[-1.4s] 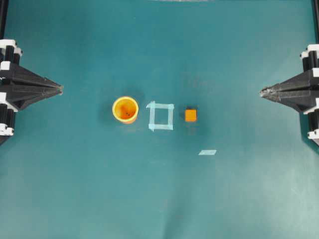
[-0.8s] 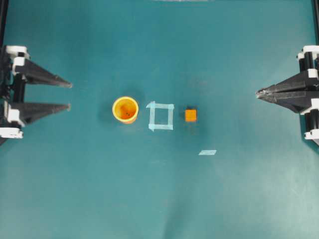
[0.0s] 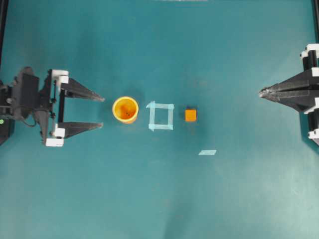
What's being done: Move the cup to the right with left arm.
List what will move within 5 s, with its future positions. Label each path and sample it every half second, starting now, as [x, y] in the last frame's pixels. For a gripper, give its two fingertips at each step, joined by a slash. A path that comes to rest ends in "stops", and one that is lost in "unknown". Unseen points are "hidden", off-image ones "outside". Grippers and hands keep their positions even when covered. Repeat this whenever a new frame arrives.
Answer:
orange cup: [125, 110] [125, 110] [125, 110] [128, 114] [129, 114] [132, 112] [139, 112] [165, 112] [201, 112] [235, 111] [256, 110]
robot's left gripper: [100, 96]/[98, 126] [109, 97]/[108, 127] [111, 93]/[112, 122] [129, 102]/[128, 131] [134, 102]/[134, 130] [134, 103]/[134, 127] [143, 100]/[143, 126] [169, 100]/[169, 126] [205, 101]/[205, 127] [240, 100]/[241, 127] [264, 100]/[265, 126]
robot's right gripper: [268, 101]/[266, 88] [270, 99]/[269, 87] [270, 100]/[268, 87] [269, 100]/[268, 87] [269, 100]/[268, 87] [269, 100]/[268, 87] [270, 98]/[269, 86] [270, 98]/[269, 85] [272, 98]/[270, 85] [274, 97]/[273, 84] [275, 97]/[273, 84]

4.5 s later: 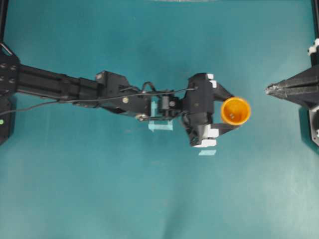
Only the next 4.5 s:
orange cup: [236, 111] [256, 110] [266, 110] [270, 110] stops
robot's left gripper: [241, 100]/[242, 127] [264, 100]/[265, 126] [274, 101]/[276, 127] stops

